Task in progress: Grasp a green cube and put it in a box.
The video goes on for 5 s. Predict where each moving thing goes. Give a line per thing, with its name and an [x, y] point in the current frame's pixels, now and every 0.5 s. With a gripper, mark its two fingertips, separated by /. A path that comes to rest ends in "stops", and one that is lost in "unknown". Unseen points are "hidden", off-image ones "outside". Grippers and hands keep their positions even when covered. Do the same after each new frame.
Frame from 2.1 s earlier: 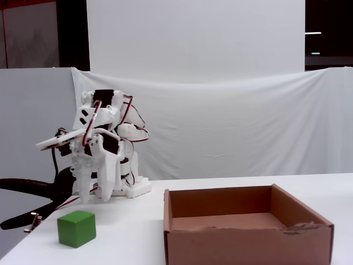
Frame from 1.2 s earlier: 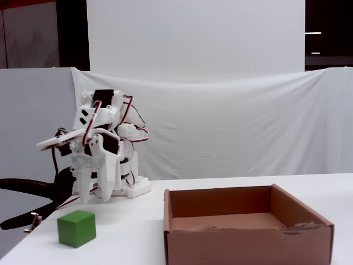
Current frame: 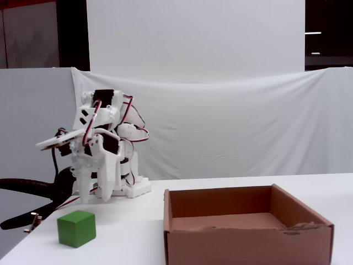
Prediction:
green cube: [77, 229] [77, 229] [77, 229] [77, 229] [77, 229] [76, 229] [75, 229] [109, 211] [151, 188] [193, 166] [198, 180]
gripper: [82, 218]/[87, 219] [78, 213]/[82, 213] [71, 202]/[76, 202] [57, 216]/[62, 221] [58, 240]/[65, 250] [59, 240]/[62, 245] [58, 241]/[60, 243] [68, 227]/[72, 227] [137, 181]/[145, 178] [184, 176]/[192, 174] [200, 198]/[208, 196]

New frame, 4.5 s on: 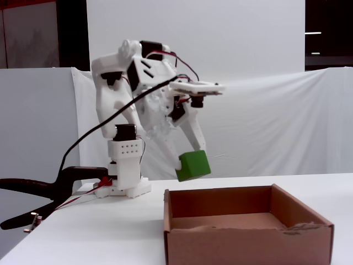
green cube: [193, 166] [198, 180] [203, 194] [207, 206] [207, 209] [206, 215] stops
gripper: [184, 176]/[192, 174] [200, 198]/[208, 196] [208, 214]/[214, 212] [201, 223]/[207, 221] [201, 230]/[208, 228] [205, 239]/[212, 236] [195, 218]/[208, 214] [114, 173]/[127, 171] [95, 197]/[104, 196] [91, 215]/[99, 214] [94, 219]/[101, 219]

